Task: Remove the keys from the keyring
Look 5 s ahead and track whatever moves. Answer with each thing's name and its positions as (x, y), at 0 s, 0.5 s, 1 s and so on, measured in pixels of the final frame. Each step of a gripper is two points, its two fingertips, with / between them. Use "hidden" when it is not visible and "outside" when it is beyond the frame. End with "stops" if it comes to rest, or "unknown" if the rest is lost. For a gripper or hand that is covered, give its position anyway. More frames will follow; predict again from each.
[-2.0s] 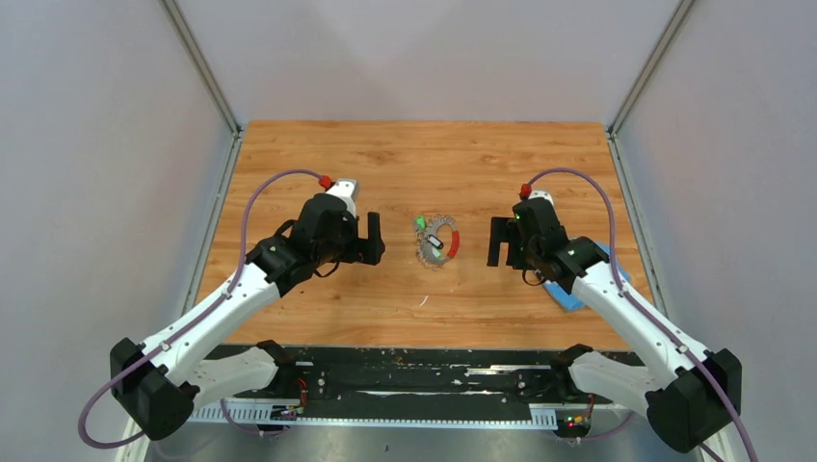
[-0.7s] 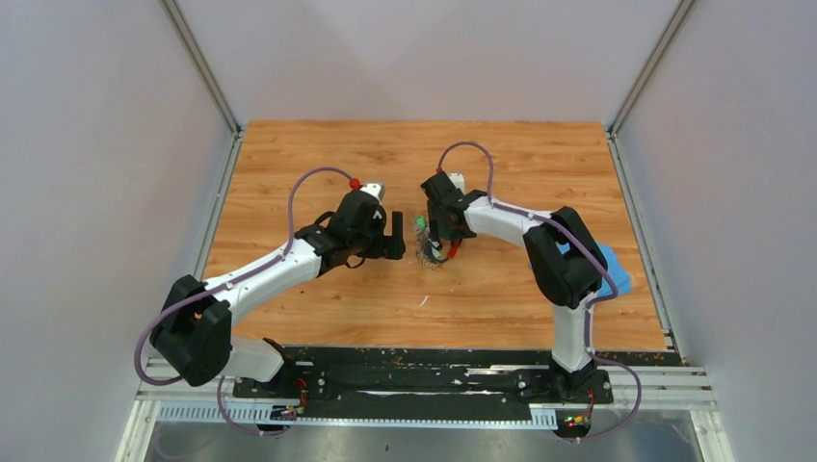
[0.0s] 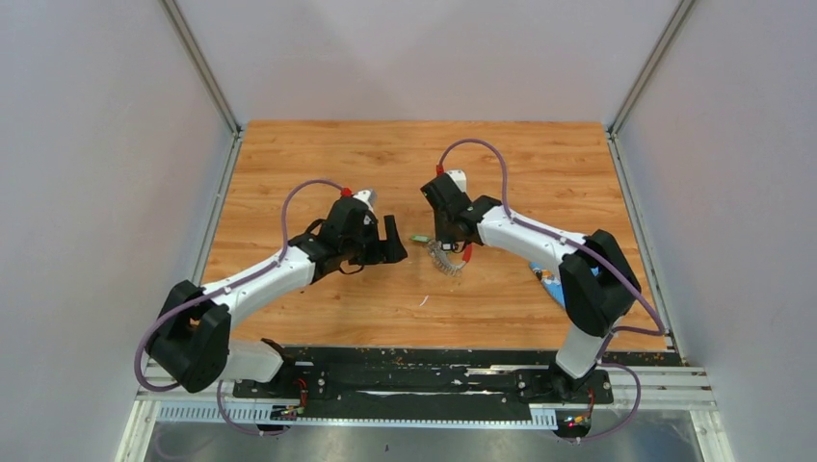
large metal keyring with red handle: (449, 253) (451, 248) (451, 249) (451, 251) (446, 256) (444, 259) (445, 256) (444, 245) (444, 225) (450, 212) (462, 208)
key with green tag: (420, 239) hidden hidden (448, 232) (438, 248) (437, 253) (451, 240) (457, 228) (457, 214) (463, 202) (467, 207)
key with black tag: (449, 246) (449, 246) (450, 247) (447, 248) (444, 250) (442, 256) (445, 245) (450, 233) (455, 217) (465, 201) (478, 196)
robot's left gripper: (375, 255)/(405, 253) (421, 240)/(443, 240) (426, 243)/(446, 244) (436, 239)/(438, 239) (433, 244)/(434, 244) (430, 247)/(431, 246) (437, 237)/(438, 236) (444, 225)/(445, 225) (447, 209)/(448, 209) (456, 196)/(456, 195) (468, 190)/(469, 190)
robot's right gripper: (445, 234)/(445, 234) (485, 247)/(498, 249) (487, 249)/(500, 252) (476, 248)/(492, 254) (459, 245)/(471, 252) (460, 248)/(472, 256) (458, 249)/(469, 257) (454, 239)/(463, 245) (453, 226)/(458, 231) (461, 208)/(465, 210) (470, 207)/(477, 203)

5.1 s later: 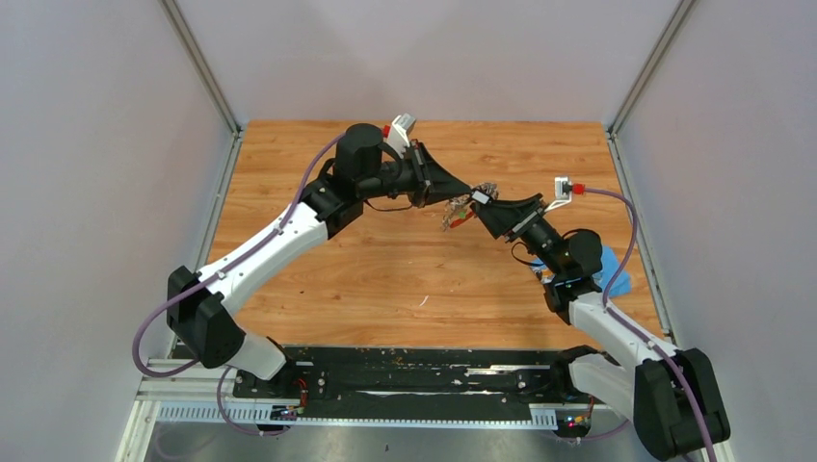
large metal keyring with red handle: (466, 208) (477, 211) (483, 235) (485, 259) hidden hidden hidden (454, 245) (429, 269) (422, 299) (426, 289)
key with green tag: (467, 211) (500, 197) (488, 234) (474, 268) hidden hidden hidden (469, 258) (452, 282) hidden (439, 327)
key with black tag: (481, 195) (480, 195) (474, 230) (467, 264) hidden hidden hidden (472, 262) (456, 276) hidden (446, 320)
robot's left gripper: (469, 189)/(470, 188) (468, 185)/(469, 184) (464, 190)/(465, 189) (419, 204)/(442, 208) (437, 248)/(459, 268) (448, 246)/(471, 267) (458, 249)/(462, 252) (450, 233)/(452, 234) (422, 288)/(424, 288) (420, 299)/(421, 299) (425, 288)/(427, 288)
robot's right gripper: (473, 203)/(479, 200) (484, 203)/(487, 199) (491, 212)/(492, 212) (481, 235)/(485, 239) (461, 228)/(465, 234) (462, 232)/(466, 238) (464, 232)/(467, 238) (465, 209)/(492, 234) (456, 255)/(477, 253) (431, 283)/(444, 267) (431, 283)/(431, 283)

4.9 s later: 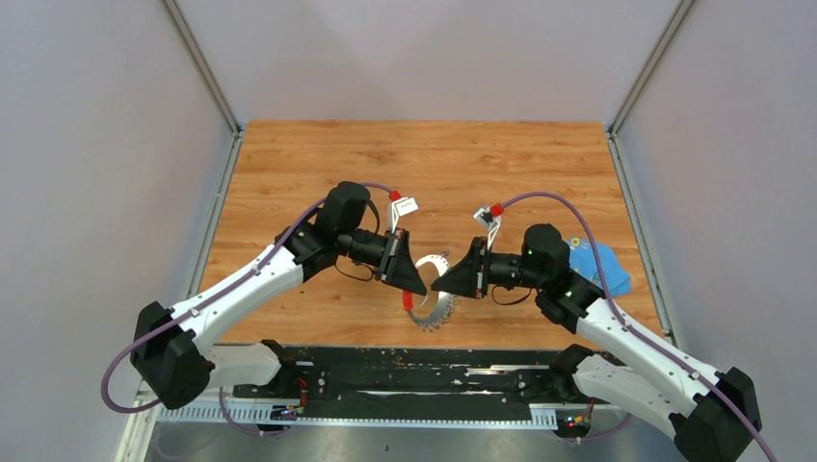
large metal keyring with red handle: (429, 292) (425, 277) (424, 259) (423, 238) (424, 204) stops
key with green tag: hidden (435, 313) (433, 292) (442, 272) (449, 241) (448, 235) (446, 236) (443, 238) (442, 239) (442, 237) (435, 241)
key with black tag: hidden (441, 308) (439, 289) (451, 265) (457, 233) (452, 231) (451, 231) hidden hidden hidden hidden
robot's left gripper: (427, 291)/(427, 292) (420, 268)/(423, 267) (421, 255)/(421, 254) (415, 233)/(415, 232) (415, 197)/(415, 196) stops
robot's right gripper: (432, 285)/(432, 284) (427, 267)/(428, 267) (435, 251)/(443, 252) (470, 251)/(481, 242) (466, 265)/(470, 253) (454, 249)/(457, 237) (447, 247)/(451, 234) (438, 243)/(442, 230) (443, 248)/(447, 236) (438, 246)/(442, 234) (434, 247)/(437, 235)

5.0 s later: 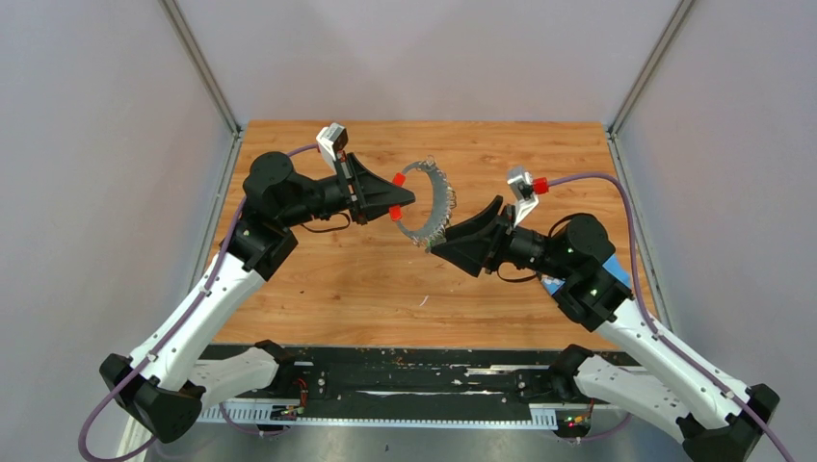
key with green tag: (434, 241) (437, 238) (443, 232) (448, 232) (446, 237) (443, 239) (442, 239) (443, 240) (441, 243) (442, 248) (451, 273)
key with black tag: hidden hidden hidden hidden hidden hidden hidden (448, 232) (448, 232) (448, 235) (449, 257)
robot's left gripper: (414, 195)/(414, 194) (412, 195)/(413, 194) (413, 196)/(413, 194) (413, 198)/(413, 196) (412, 200)/(412, 198) (411, 200)/(411, 199) (411, 200)/(411, 199) (411, 200)/(412, 199) (412, 200)/(412, 199) (414, 201)/(414, 199) (422, 209)/(422, 208)
robot's right gripper: (433, 247)/(436, 235) (428, 245)/(430, 238) (426, 251)/(427, 245) (434, 252)/(435, 245) (432, 252)/(433, 247) (428, 251)/(429, 246) (427, 249)/(429, 244) (431, 249)/(432, 243) (430, 247)/(433, 240) (433, 246)/(434, 243) (446, 262)/(446, 262)

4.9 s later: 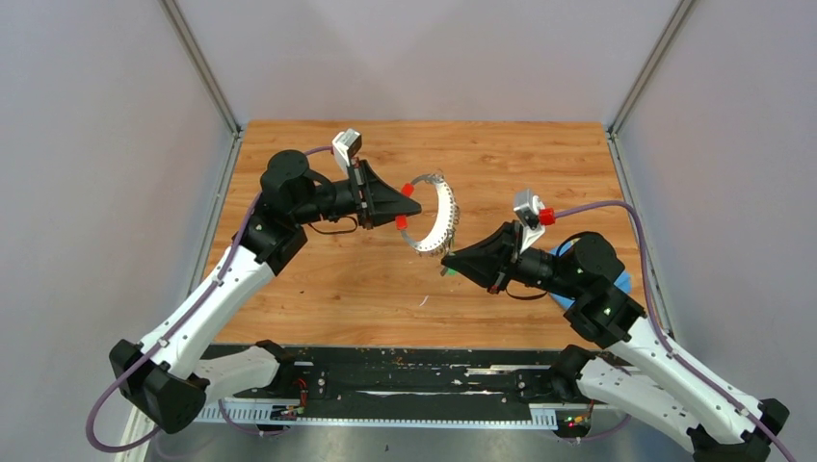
large metal keyring with red handle: (428, 214) (430, 231) (424, 242) (419, 247) (422, 253) (426, 254) (426, 252) (425, 249) (426, 245) stops
key with green tag: (449, 269) (459, 287) (462, 295) (456, 298) (454, 305) (459, 305) (466, 294) (468, 284) (465, 282) (459, 288) (466, 287)
key with black tag: (448, 254) (451, 268) (447, 279) (444, 281) (444, 286) (447, 286) (450, 281) (450, 273) (450, 272) (447, 277) (455, 275)
robot's left gripper: (420, 206)/(420, 205) (426, 223)/(426, 223) (419, 235)/(419, 235) (412, 240)/(413, 241) (415, 246)/(415, 247) (420, 247)/(421, 249) (418, 243)/(418, 244) (416, 245)/(416, 246) (415, 234)/(416, 235) (421, 236)/(422, 237) (425, 236)/(426, 237)
robot's right gripper: (443, 258)/(443, 258) (453, 277)/(453, 277) (454, 284)/(454, 284) (449, 290)/(449, 290) (445, 299)/(445, 299) (451, 297)/(451, 297) (457, 286)/(457, 286) (462, 274)/(462, 274) stops

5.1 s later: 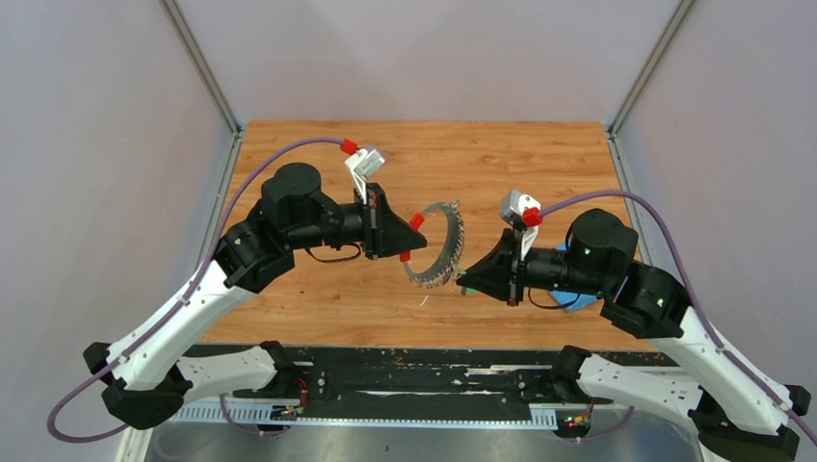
key with green tag: (467, 287) (472, 293) (470, 291) (472, 288) (481, 270) (481, 266) (472, 270) (455, 260) (458, 271) (459, 288) (461, 290)
key with black tag: (456, 274) (448, 279) (453, 272) (454, 275) (462, 264) (464, 260) (458, 259) (441, 269) (448, 278) (450, 288) (453, 288)
robot's left gripper: (425, 237)/(426, 238) (414, 238)/(414, 239) (410, 239)/(410, 240) (415, 240)/(416, 241) (421, 238)/(421, 240) (422, 234)/(422, 235) (420, 232)/(421, 234) (422, 230)/(423, 231) (427, 239)/(428, 241) (434, 249)/(434, 250) (438, 250)/(438, 252)
robot's right gripper: (458, 279)/(458, 279) (463, 287)/(463, 287) (462, 285)/(462, 285) (463, 280)/(463, 280) (477, 259)/(477, 259) (478, 254)/(478, 254) (463, 258)/(463, 258) (458, 271)/(462, 262) (468, 280)/(469, 277) (467, 275)/(468, 273) (466, 284)/(466, 282)

